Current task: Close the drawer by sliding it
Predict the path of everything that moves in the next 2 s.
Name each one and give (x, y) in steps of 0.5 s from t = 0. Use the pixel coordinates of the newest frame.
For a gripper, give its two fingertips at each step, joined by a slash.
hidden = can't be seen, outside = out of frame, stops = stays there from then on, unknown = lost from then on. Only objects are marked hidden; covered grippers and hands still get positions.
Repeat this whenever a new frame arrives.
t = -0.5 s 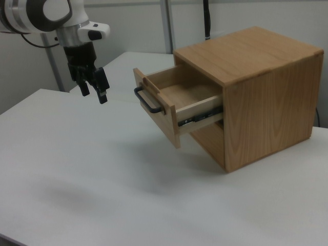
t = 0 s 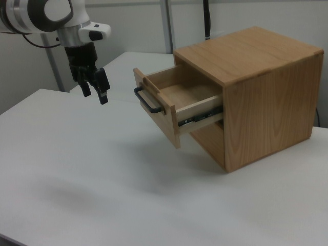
wooden drawer with black handle: (177, 101) (177, 101) (182, 99) (194, 95) (207, 90)
robot gripper: (87, 95)/(104, 103) (112, 101)/(120, 105) (136, 102)/(139, 104) (160, 97)/(163, 99) (183, 92)/(186, 93)

